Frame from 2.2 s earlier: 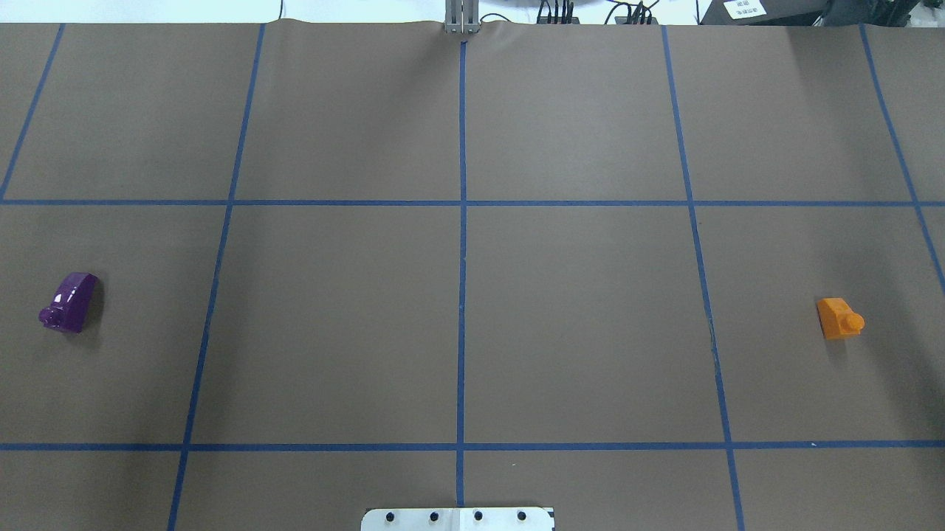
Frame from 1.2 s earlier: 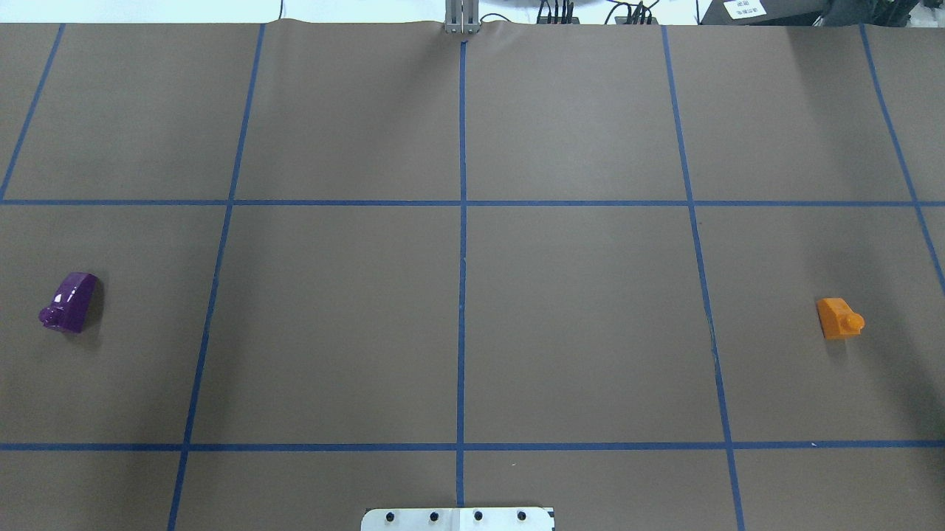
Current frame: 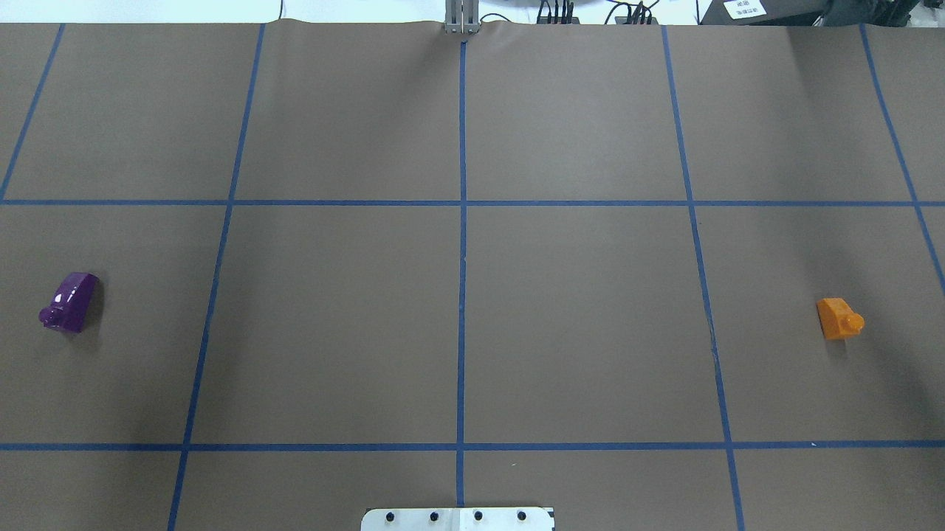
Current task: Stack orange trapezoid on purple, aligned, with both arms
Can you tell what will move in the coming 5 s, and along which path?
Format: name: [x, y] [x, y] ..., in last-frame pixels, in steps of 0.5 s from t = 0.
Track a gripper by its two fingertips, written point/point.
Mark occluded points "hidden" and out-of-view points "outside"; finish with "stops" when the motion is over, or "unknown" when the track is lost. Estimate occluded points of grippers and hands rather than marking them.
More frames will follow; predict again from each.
purple trapezoid block: [69, 302] [69, 302] [69, 302] [70, 302] [72, 302] [82, 299] [124, 272] [295, 266] [422, 258] [454, 254] [460, 254]
robot's left gripper: outside outside outside/[35, 276] [34, 297]/[86, 303] [52, 311]/[89, 316] [63, 312]/[84, 315] [113, 284]/[134, 286] [284, 276]/[307, 276] [421, 271]/[442, 273] [447, 267]/[467, 268] [456, 265]/[476, 266]
robot's right gripper: outside [908, 192]/outside [892, 196]/[941, 177] stops

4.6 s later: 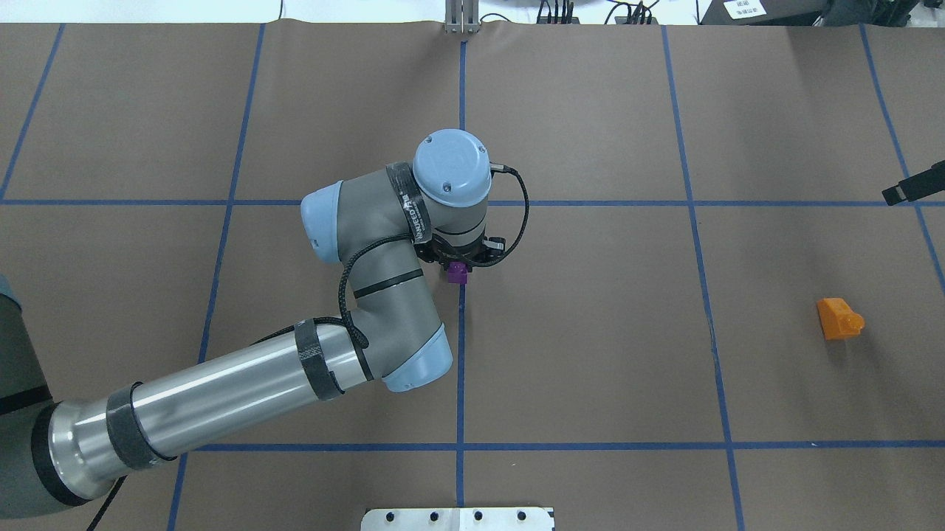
orange trapezoid block: [839, 319] [839, 319] [839, 319] [839, 319] [839, 319] [839, 319] [839, 319] [838, 319] [837, 319] [826, 315] [757, 275]
robot's left gripper: [451, 266]/[471, 267] [456, 265]/[476, 267] [454, 265]/[474, 267] [452, 265]/[473, 267] [438, 256]/[491, 261] [357, 233]/[413, 245] [149, 201]/[204, 227] [38, 168]/[89, 201] [28, 165]/[79, 199] [22, 167]/[74, 200] outside/[5, 204]
robot's right gripper: [888, 198]/[938, 179] [889, 197]/[938, 177] [888, 197]/[938, 177] [887, 196]/[937, 176] [887, 197]/[937, 177] [870, 208]/[923, 196] [843, 259]/[896, 254] [822, 296]/[877, 296] [817, 316]/[859, 315] [819, 316]/[838, 315] [752, 278]/[771, 278]

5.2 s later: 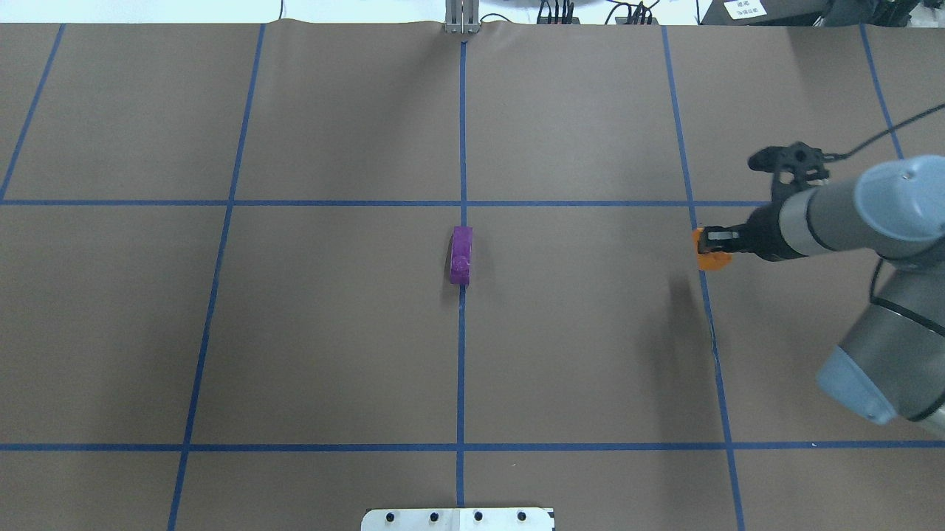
orange trapezoid block: [713, 248] [594, 228] [542, 231] [496, 237] [470, 242] [469, 246] [466, 249] [463, 251] [461, 253] hidden hidden
robot's right gripper: [704, 250]/[724, 250] [578, 221]/[600, 222] [488, 232]/[511, 234] [465, 240]/[488, 241] [457, 239]/[479, 240] [457, 243]/[479, 244] [457, 248]/[478, 249] [451, 250]/[472, 250] [450, 252]/[471, 253] [451, 256]/[471, 256] [454, 264]/[475, 264]

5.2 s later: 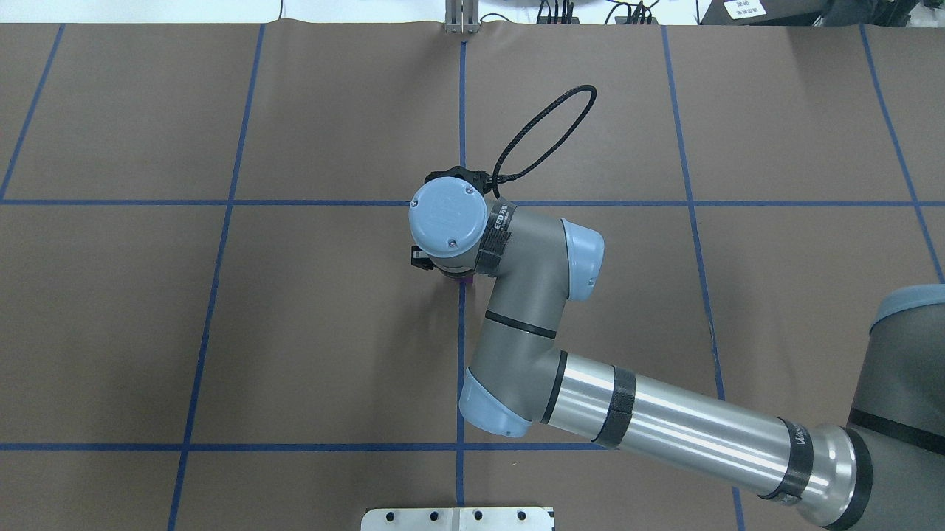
robot's right gripper: [448, 265]/[479, 265] [430, 262]/[485, 261] [445, 236]/[508, 238] [589, 173]/[654, 167] [793, 142]/[853, 127] outside outside outside stops

